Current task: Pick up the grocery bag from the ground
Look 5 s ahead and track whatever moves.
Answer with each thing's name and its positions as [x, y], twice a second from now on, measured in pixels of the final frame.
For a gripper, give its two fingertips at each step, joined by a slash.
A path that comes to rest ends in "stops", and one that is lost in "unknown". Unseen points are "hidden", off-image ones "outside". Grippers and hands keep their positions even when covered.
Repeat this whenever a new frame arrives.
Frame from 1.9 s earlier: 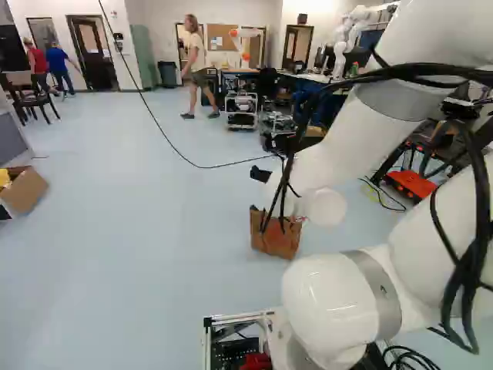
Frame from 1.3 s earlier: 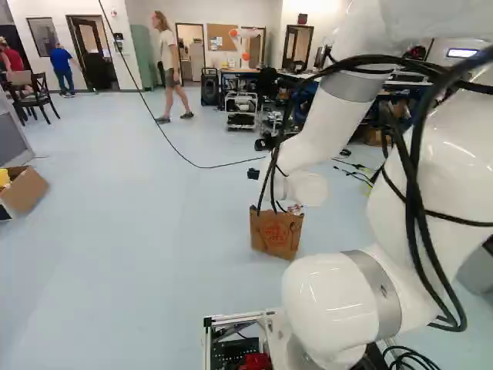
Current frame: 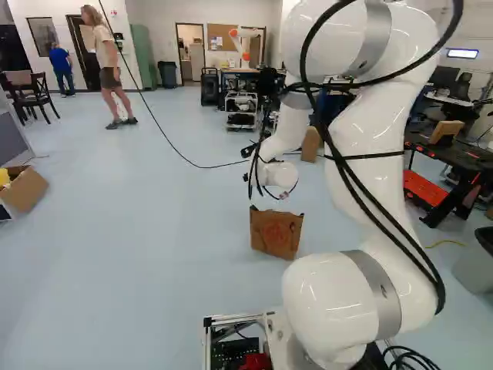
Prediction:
robot's right gripper: [247, 175]/[270, 165] [250, 179]/[268, 163] [257, 188]/[268, 167] [263, 197]/[268, 175] [266, 205]/[271, 184] [269, 212]/[274, 193] [272, 218]/[277, 200] [274, 221]/[279, 204] [275, 224]/[281, 208] [277, 224]/[282, 210] [279, 218]/[280, 217]

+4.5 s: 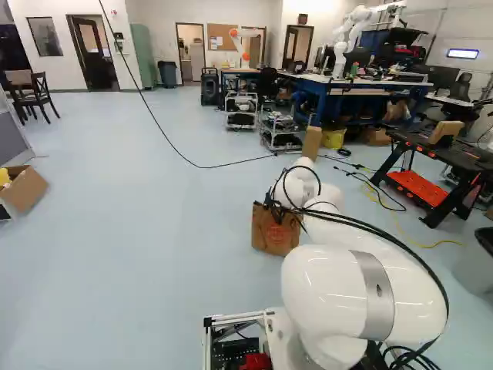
brown paper grocery bag: [277, 229] [278, 228] [279, 227] [280, 227] [280, 229] [280, 232] [280, 236] [278, 242] [276, 247] [274, 253] [271, 254]
robot's right gripper: [277, 224]/[282, 210] [279, 218]/[280, 217] [279, 219]/[280, 218] [280, 221]/[280, 221] [280, 224]/[280, 223] [281, 227]/[281, 226] [281, 230]/[281, 229] [280, 233]/[280, 233] [279, 238]/[279, 237] [277, 243]/[277, 242] [274, 243]/[274, 242]

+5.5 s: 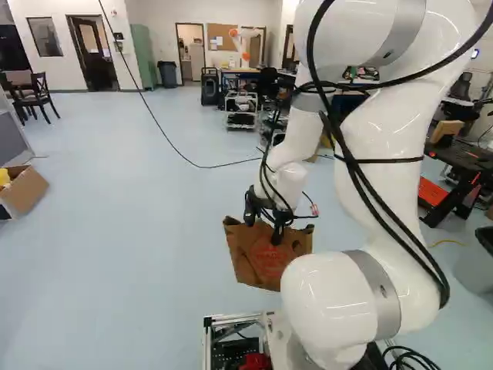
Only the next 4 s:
brown paper grocery bag: [270, 254] [269, 251] [270, 242] [270, 230] [269, 210] [268, 190] [267, 174] [265, 163] [264, 159]
robot's right gripper: [272, 244]/[272, 243] [271, 241]/[272, 240] [271, 234]/[271, 233] [270, 223]/[270, 222] [269, 207]/[270, 207] [268, 191]/[269, 191] [268, 179]/[269, 179] [269, 171]/[270, 171] [269, 167]/[270, 167]

